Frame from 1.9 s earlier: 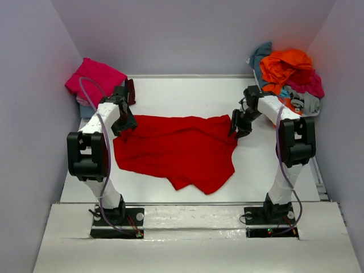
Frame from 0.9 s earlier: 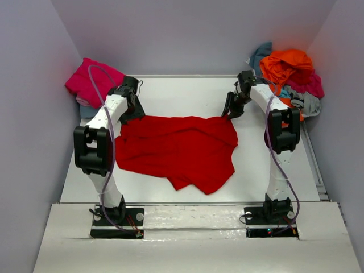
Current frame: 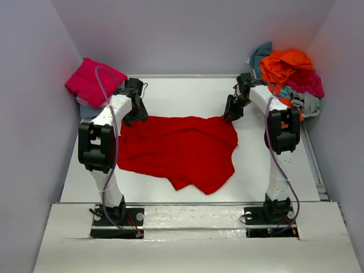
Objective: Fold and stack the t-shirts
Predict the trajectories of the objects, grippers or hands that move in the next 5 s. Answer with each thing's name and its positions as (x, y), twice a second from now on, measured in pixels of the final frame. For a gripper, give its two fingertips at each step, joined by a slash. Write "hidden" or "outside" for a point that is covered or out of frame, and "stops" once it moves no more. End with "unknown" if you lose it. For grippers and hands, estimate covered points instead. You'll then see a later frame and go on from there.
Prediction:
left gripper: (130, 127)/(144, 122) (130, 126)/(144, 122) (131, 126)/(145, 122) (131, 126)/(145, 123) (131, 126)/(145, 123) (131, 126)/(145, 123) (134, 132)/(147, 128) stops
right gripper: (222, 120)/(227, 122) (224, 122)/(226, 122) (217, 126)/(219, 126) (207, 140)/(212, 141) (202, 146)/(207, 146) (206, 134)/(211, 135) (209, 130)/(214, 131) (211, 131)/(216, 132) (218, 140)/(223, 141) (216, 132)/(221, 133) (215, 127)/(220, 129)

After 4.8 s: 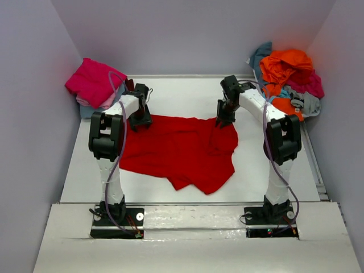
red t-shirt: (178, 150) (178, 150) (179, 150) (179, 150) (180, 150) (185, 150) (188, 148) (188, 148) (187, 144) (186, 140) (185, 137)
left gripper: (136, 131)/(147, 129) (136, 130)/(148, 127) (137, 129)/(148, 126) (137, 128)/(148, 125) (135, 126)/(146, 122) (131, 123)/(143, 119) (133, 122)/(144, 118) (132, 120)/(144, 116) (131, 116)/(144, 112) (128, 108)/(141, 104) (124, 97)/(135, 94)
right gripper: (215, 126)/(220, 128) (215, 128)/(220, 129) (216, 129)/(220, 131) (216, 130)/(220, 132) (219, 130)/(223, 132) (231, 130)/(235, 133) (235, 131)/(239, 133) (234, 124)/(238, 126) (231, 118)/(235, 120) (229, 113)/(234, 115) (230, 107)/(235, 109)

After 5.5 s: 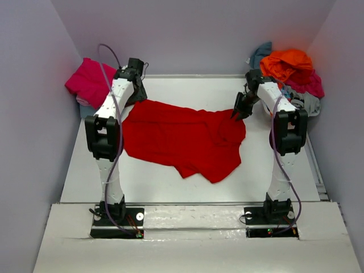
left gripper: (128, 106)/(142, 102) (133, 115)/(147, 113) (135, 119)/(148, 118) (135, 119)/(148, 118) (136, 118)/(148, 117) (137, 117)/(150, 115) (136, 111)/(150, 108) (133, 105)/(147, 102) (134, 115)/(148, 113) (136, 117)/(150, 115) (138, 117)/(153, 116)
right gripper: (230, 118)/(235, 121) (229, 130)/(234, 133) (228, 131)/(233, 134) (233, 129)/(238, 132) (236, 124)/(240, 128) (235, 120)/(239, 122) (235, 116)/(240, 119) (232, 116)/(238, 119) (215, 140)/(221, 141) (206, 155)/(212, 156) (194, 166)/(201, 166)

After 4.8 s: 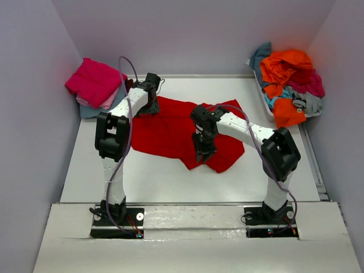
left gripper: (138, 117)/(153, 116) (138, 117)/(153, 116) (138, 119)/(153, 117) (139, 121)/(154, 119) (139, 121)/(154, 119) (139, 121)/(154, 119) (138, 121)/(153, 119) (138, 122)/(153, 120) stops
right gripper: (197, 163)/(204, 163) (190, 170)/(196, 169) (183, 166)/(190, 165) (186, 168)/(192, 166) (188, 168)/(194, 167) (190, 168)/(194, 167) (190, 162)/(192, 161) (187, 150)/(189, 150) (189, 147)/(194, 146) (191, 154)/(200, 152) (191, 166)/(201, 163)

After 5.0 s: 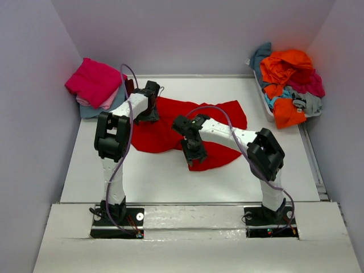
left gripper: (138, 125)/(152, 123) (137, 125)/(152, 124) (137, 123)/(152, 122) (136, 126)/(151, 124) (135, 127)/(150, 126) (133, 128)/(149, 127) (130, 133)/(146, 132) (127, 139)/(142, 137) (132, 141)/(143, 140) (138, 143)/(144, 143) (141, 139)/(144, 139)
right gripper: (191, 166)/(201, 163) (189, 172)/(197, 169) (193, 172)/(195, 171) (194, 157)/(197, 157) (195, 155)/(203, 153) (196, 153)/(210, 151) (196, 154)/(210, 151) (195, 159)/(207, 158) stops

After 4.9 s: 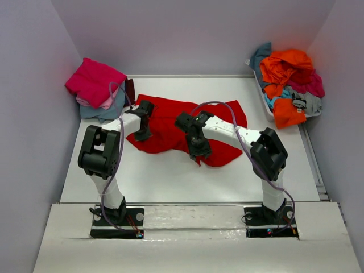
left gripper: (140, 141)/(143, 141) (147, 127)/(150, 127) (159, 121)/(161, 121) (162, 119)/(165, 119) (159, 126)/(163, 126) (152, 125)/(162, 125) (142, 135)/(156, 134) (132, 140)/(149, 138) (132, 139)/(146, 137) (138, 137)/(147, 137) (139, 136)/(146, 136)

